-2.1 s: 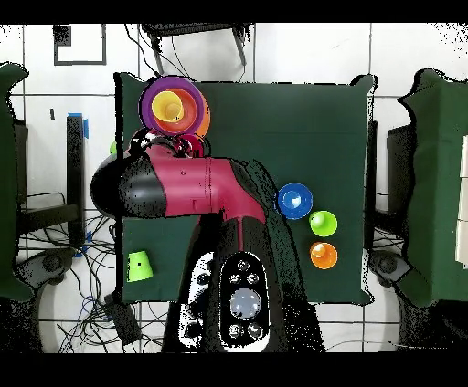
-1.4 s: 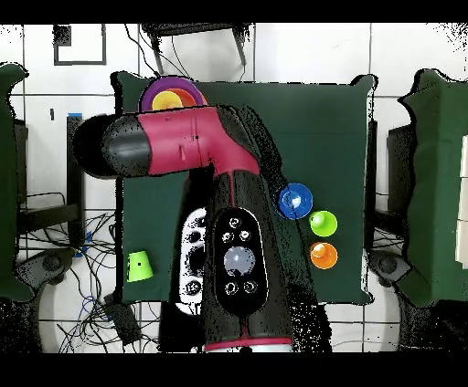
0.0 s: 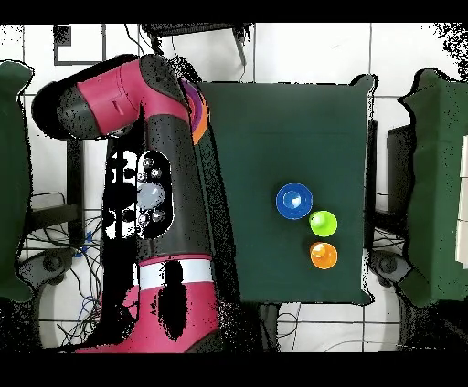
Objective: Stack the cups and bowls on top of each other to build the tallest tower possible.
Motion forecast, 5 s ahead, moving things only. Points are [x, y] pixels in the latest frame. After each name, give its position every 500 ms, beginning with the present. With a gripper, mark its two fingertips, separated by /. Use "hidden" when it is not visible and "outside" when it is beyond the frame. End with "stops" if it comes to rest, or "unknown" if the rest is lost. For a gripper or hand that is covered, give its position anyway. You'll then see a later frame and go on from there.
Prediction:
dark pink cup: hidden hidden hidden hidden hidden [159, 93] [158, 96] [167, 100] [169, 101] [170, 103] [167, 109]
robot gripper: [150, 96]/[160, 90] [150, 96]/[161, 90] [148, 95]/[158, 89] [148, 96]/[159, 90] [150, 97]/[160, 91] [144, 101]/[154, 95] [144, 104]/[153, 97] [153, 106]/[162, 100] [155, 107]/[164, 101] [156, 110]/[165, 103] [153, 114]/[162, 108]

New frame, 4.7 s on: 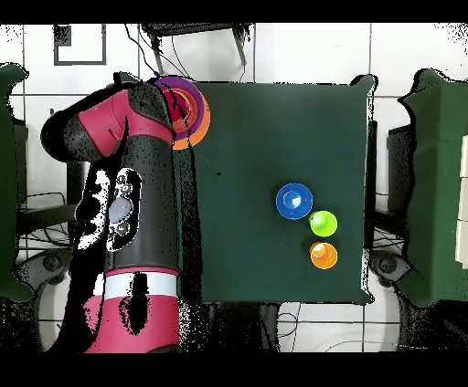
dark pink cup: [170, 104] [165, 112] [159, 112] [156, 112] [158, 111] [159, 107] [162, 104] [166, 104] [171, 104] hidden hidden
robot gripper: [156, 111]/[165, 104] [151, 117]/[160, 110] [145, 117]/[154, 111] [142, 118]/[151, 111] [143, 116]/[153, 110] [145, 113]/[155, 106] [148, 111]/[158, 104] [152, 110]/[162, 104] [157, 111]/[167, 104] [163, 111]/[173, 104] [162, 110]/[174, 102]

